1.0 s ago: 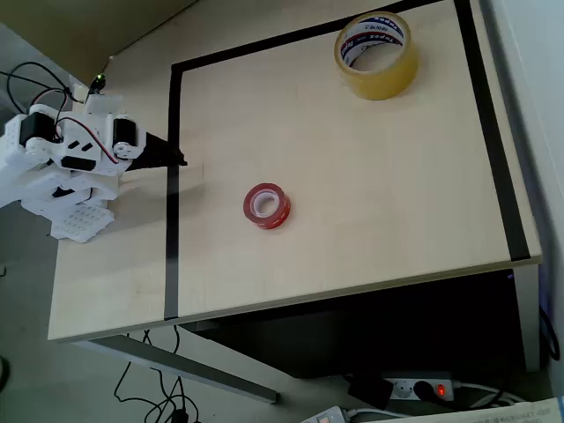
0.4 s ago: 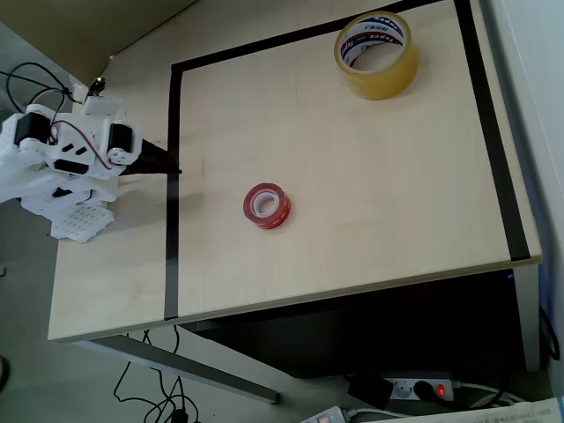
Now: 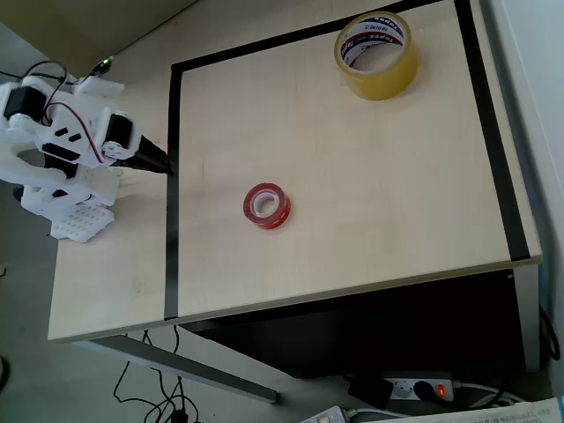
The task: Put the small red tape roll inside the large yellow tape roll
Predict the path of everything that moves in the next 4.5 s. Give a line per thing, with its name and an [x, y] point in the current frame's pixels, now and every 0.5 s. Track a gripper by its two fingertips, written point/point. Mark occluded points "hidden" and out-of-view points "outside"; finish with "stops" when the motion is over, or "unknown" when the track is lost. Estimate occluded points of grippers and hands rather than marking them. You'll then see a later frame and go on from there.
small red tape roll: [267, 206] [267, 206] [267, 207] [264, 212] [281, 164] [316, 48] [357, 44] [374, 62] stops
gripper: [173, 168]/[173, 168] [210, 196]/[241, 190] [221, 203]/[263, 197] [231, 219]/[264, 217] [253, 210]/[260, 209] [319, 45]/[322, 37] [340, 42]/[344, 33] [325, 77]/[339, 58] [232, 81]/[232, 81] [194, 132]/[194, 132]

